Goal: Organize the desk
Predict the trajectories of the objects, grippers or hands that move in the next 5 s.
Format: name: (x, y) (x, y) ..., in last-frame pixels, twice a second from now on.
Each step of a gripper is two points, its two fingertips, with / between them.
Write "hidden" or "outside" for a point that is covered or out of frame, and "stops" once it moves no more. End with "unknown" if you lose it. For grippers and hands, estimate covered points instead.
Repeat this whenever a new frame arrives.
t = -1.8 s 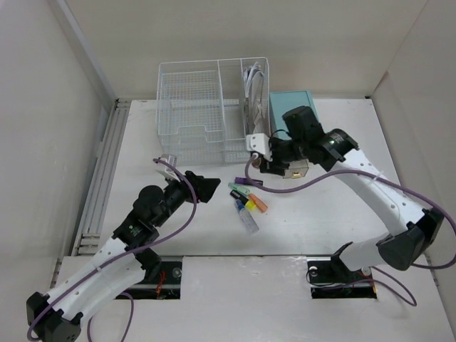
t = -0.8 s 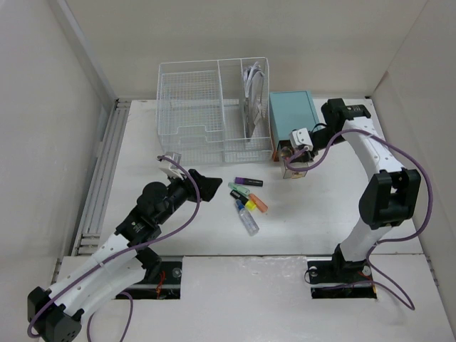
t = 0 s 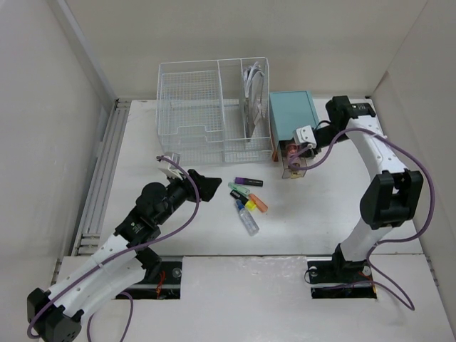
clear drawer with gold knob: (293, 162) (293, 161) (290, 152) (289, 145) hidden (289, 145) stops
robot's right gripper: (290, 157)/(287, 146) (291, 179)/(291, 179) (286, 167)/(286, 167) (284, 149)/(284, 149) (284, 150)/(284, 149) (297, 156)/(317, 145) (302, 149)/(317, 147) (305, 146)/(318, 146) (307, 151)/(317, 150) (313, 172)/(322, 169) (300, 171)/(319, 159)

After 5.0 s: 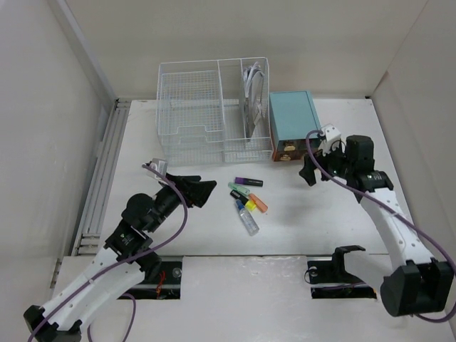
clear bottle with blue cap: (247, 218) (247, 218) (247, 218) (247, 218) (247, 218) (247, 218) (248, 215) (272, 182) (312, 129) (315, 145) (315, 154)
robot's left gripper: (200, 176)/(215, 181) (200, 176)/(215, 181) (199, 178)/(214, 182) (180, 181)/(196, 179) (172, 182)/(187, 179) (170, 183)/(185, 180) (169, 183)/(183, 181) (173, 182)/(187, 180) (178, 179)/(193, 177) stops
robot's right gripper: (300, 172)/(319, 161) (302, 145)/(302, 145) (249, 179)/(258, 157) (242, 195)/(249, 188) (240, 207)/(245, 203) (237, 208)/(245, 202) (238, 208)/(242, 204) (229, 167)/(232, 163) (302, 113)/(306, 110) (306, 133)/(309, 131) (306, 142)/(310, 139)

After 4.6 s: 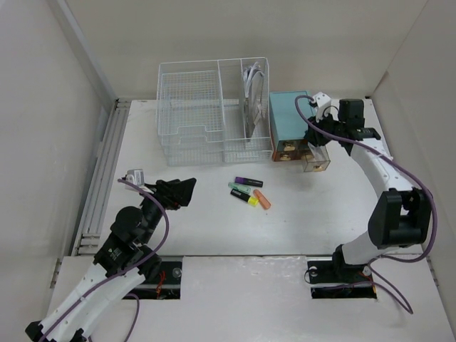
clear bottle with blue cap: (315, 148) (315, 154) (313, 154) (312, 154) (312, 154) (312, 154) (313, 155) stops
robot's right gripper: (305, 137)/(309, 134) (306, 142)/(310, 139) (307, 145)/(309, 143) (310, 136)/(310, 136) (305, 131)/(305, 131) (304, 135)/(304, 135) (304, 137)/(304, 137) (304, 144)/(304, 144) stops

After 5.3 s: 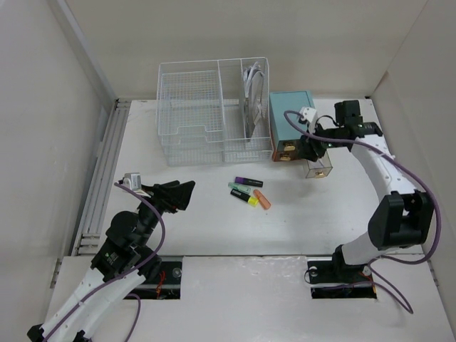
clear drawer with gold knob: (316, 163) (315, 161) (307, 155) stops
robot's left gripper: (178, 181)/(193, 181) (179, 180)/(194, 181) (180, 181)/(194, 181) (179, 182)/(193, 182) (191, 182)/(201, 182) (246, 178)/(248, 178) (281, 174)/(282, 174) (288, 160)/(292, 157) (282, 166)/(288, 160) (282, 162)/(287, 156) (282, 159)/(286, 154)
robot's right gripper: (297, 155)/(300, 148) (319, 178)/(319, 178) (318, 165)/(318, 165) (315, 150)/(315, 150) (303, 163)/(317, 143) (306, 146)/(322, 136) (332, 130)/(332, 130) (340, 129)/(340, 129) (340, 129)/(340, 129) (339, 130)/(339, 130) (337, 132)/(337, 132)

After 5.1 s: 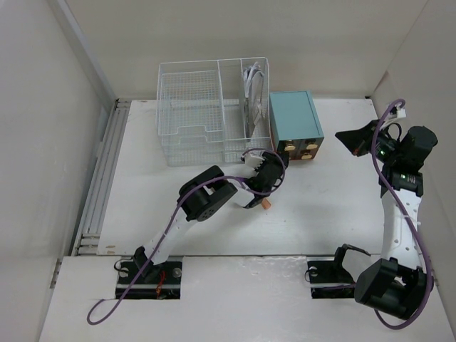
clear drawer with gold knob: (285, 155) (285, 156) (286, 158) (287, 164) (289, 169) stops
robot's left gripper: (282, 159)/(286, 154) (284, 158)/(286, 154) (285, 163)/(288, 160) (288, 173)/(291, 170) (290, 180)/(293, 177) (298, 194)/(308, 188) (290, 191)/(291, 191) (217, 205)/(235, 208) (199, 212)/(220, 210) (201, 208)/(216, 207) (199, 207)/(214, 206)
robot's right gripper: (337, 132)/(337, 132) (337, 132)/(337, 132) (337, 132)/(337, 132) (337, 132)/(337, 132) (336, 134)/(336, 134) (336, 134)/(336, 134) (323, 140)/(335, 133) (269, 168)/(269, 168) (262, 194)/(264, 191) (257, 199)/(262, 195) (256, 196)/(259, 194)

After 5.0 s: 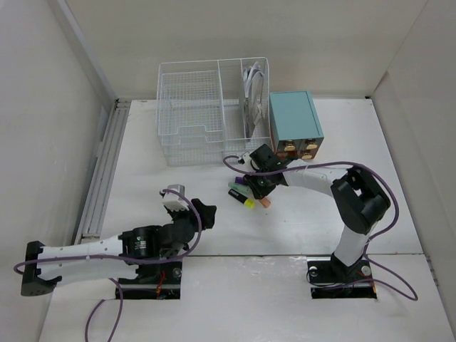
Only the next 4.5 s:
orange highlighter: (261, 198) (260, 192) (285, 156) (290, 158) (286, 161) (283, 158) stops
black highlighter with yellow cap: (242, 199) (242, 199) (242, 199) (242, 199) (242, 199) (242, 199) (241, 199) (241, 201) (238, 208) (237, 212)
pale green highlighter: (239, 189) (239, 189) (239, 189) (239, 189) hidden (239, 189) (239, 189) (237, 192) (236, 199) (235, 202)
robot's left gripper: (198, 207)/(214, 206) (207, 193)/(218, 192) (233, 176)/(243, 178) (232, 178)/(244, 184) (236, 178)/(248, 185) (239, 180)/(243, 182) (240, 183)/(242, 184) (241, 184)/(243, 185) (236, 192)/(242, 194) (238, 191)/(239, 191)
robot's right gripper: (256, 197)/(260, 193) (254, 190)/(258, 187) (278, 151)/(282, 147) (286, 154)/(289, 150) (287, 158)/(293, 151) (300, 144)/(307, 137) (308, 142)/(314, 135) (308, 143)/(314, 137) stops

